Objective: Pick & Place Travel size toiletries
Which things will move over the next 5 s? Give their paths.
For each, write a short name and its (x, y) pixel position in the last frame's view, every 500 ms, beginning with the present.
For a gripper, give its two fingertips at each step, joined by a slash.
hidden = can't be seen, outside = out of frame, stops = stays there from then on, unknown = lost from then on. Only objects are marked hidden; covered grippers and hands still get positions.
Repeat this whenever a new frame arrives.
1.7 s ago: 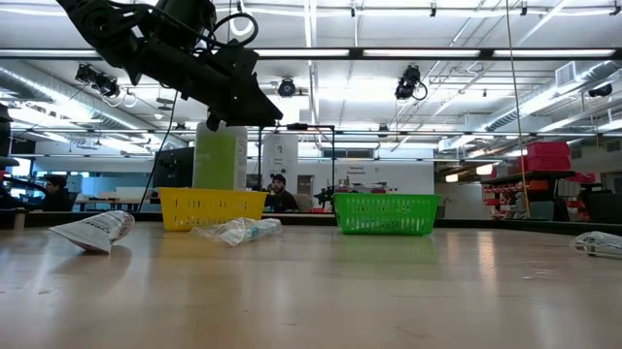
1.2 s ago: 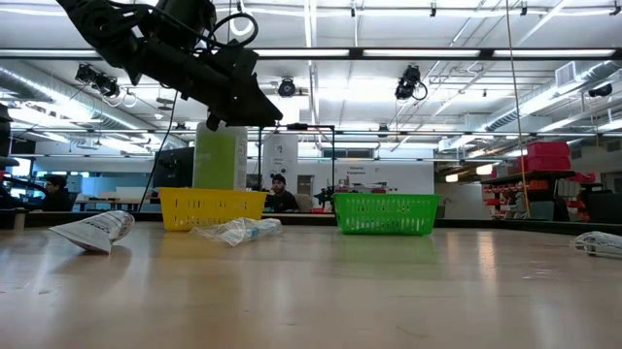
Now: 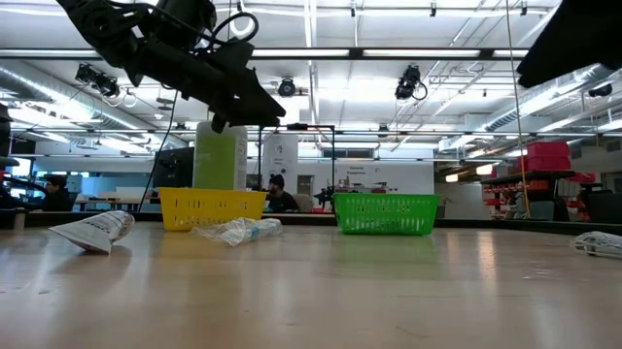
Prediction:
small clear packet of cotton swabs: (602, 244) (602, 244) (602, 244) (602, 244) (602, 244) (602, 244) (601, 245) (598, 245) (460, 182) (330, 104) (292, 63)
robot's left gripper: (279, 122)/(285, 114) (286, 111)/(289, 101) (285, 98)/(285, 84) (270, 124)/(270, 114) (269, 126)/(272, 116) (268, 127)/(272, 118) (268, 127)/(272, 119) (268, 127)/(272, 119) (272, 121)/(276, 112) (284, 96)/(286, 82) (290, 86)/(294, 66)
robot's right gripper: (518, 77)/(520, 87) (459, 170)/(465, 178) (410, 163)/(420, 175) (408, 164)/(417, 174) (448, 139)/(456, 151) (585, 205)/(601, 208) (597, 239)/(619, 239) (613, 263)/outside (458, 208)/(464, 211) (297, 68)/(300, 74) (285, 49)/(287, 55)

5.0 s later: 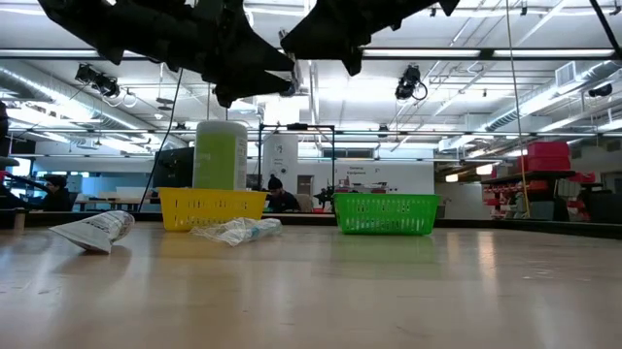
small clear packet of cotton swabs: (291, 61) (285, 49) (285, 51) (254, 121) (209, 178) hidden hidden hidden hidden hidden hidden
white toothpaste tube: (95, 232) (95, 232) (95, 232) (95, 232) (95, 232) (95, 232) (95, 232) (95, 232) (95, 232) (95, 232) (124, 213)
robot's left gripper: (290, 86)/(294, 67) (297, 63)/(296, 48) (296, 61)/(296, 56) (263, 141)/(266, 140) (203, 198)/(205, 199) (203, 197)/(207, 199) (251, 159)/(256, 156) (261, 143)/(261, 133) (174, 177)/(148, 173) (148, 193)/(92, 200) (142, 244)/(73, 258)
robot's right gripper: (284, 47)/(286, 53) (278, 33)/(280, 39) (279, 36)/(281, 43) (320, 105)/(329, 111) (330, 113)/(341, 121) (329, 112)/(339, 119) (328, 109)/(339, 120) (332, 100)/(340, 117) (334, 98)/(340, 113) (334, 93)/(340, 109) (332, 84)/(337, 102)

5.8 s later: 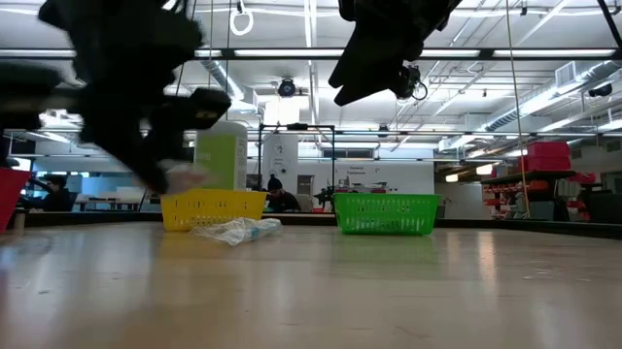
white toothpaste tube: (175, 180) (286, 116) (328, 103) (362, 172) (375, 211) (379, 224) stops
toothbrush in clear plastic wrapper: (238, 231) (238, 231) (238, 231) (238, 231) (238, 231) (238, 231) (238, 231) (238, 231) (239, 231) (244, 231) (274, 188)
robot's left gripper: (176, 200)/(158, 204) (287, 126)/(285, 126) (327, 110)/(329, 108) (369, 170)/(372, 171) (363, 183)/(368, 186) (303, 108)/(309, 105) (222, 93)/(229, 87) stops
robot's right gripper: (332, 85)/(337, 102) (396, 133)/(401, 142) (444, 154)/(448, 156) (431, 150)/(436, 153) (435, 163)/(441, 165) (389, 142)/(398, 151) (301, 105)/(314, 121) (245, 154)/(239, 154) (249, 230)/(239, 222) (256, 247)/(247, 241) (256, 230)/(256, 231)

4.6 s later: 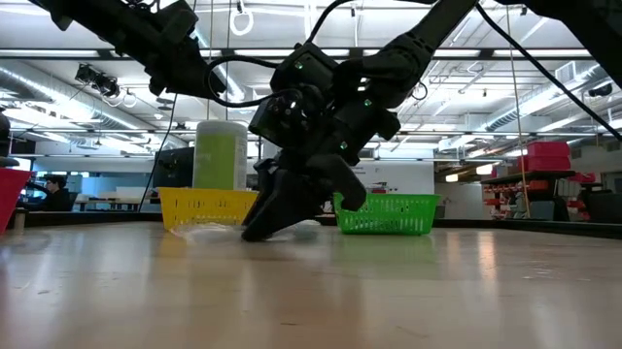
toothbrush in clear plastic wrapper: (247, 232) (280, 177) (398, 76) (546, 44) hidden hidden hidden hidden hidden hidden hidden
robot's left gripper: (219, 97)/(225, 90) (219, 97)/(225, 90) (219, 97)/(225, 90) (216, 101)/(223, 94) (216, 99)/(224, 93) (225, 77)/(234, 69) stops
robot's right gripper: (255, 246)/(249, 243) (254, 202)/(254, 204) (349, 82)/(351, 85) (534, 38)/(537, 44) outside outside outside outside outside outside outside

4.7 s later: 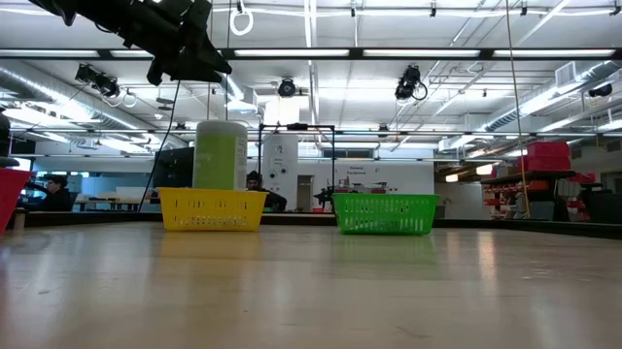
robot's left gripper: (222, 78)/(232, 70) (222, 78)/(232, 70) (222, 78)/(232, 70) (222, 78)/(232, 70) (223, 77)/(232, 71) (226, 84)/(232, 80) (192, 42)/(194, 31) (178, 30)/(175, 17) (156, 36)/(151, 23) (166, 61)/(162, 50) (174, 96)/(170, 86)
robot's right gripper: outside outside outside outside outside (493, 12)/(492, 13) outside outside/(485, 1) (506, 43)/(503, 45) (492, 64)/(490, 66) (488, 77)/(486, 79)

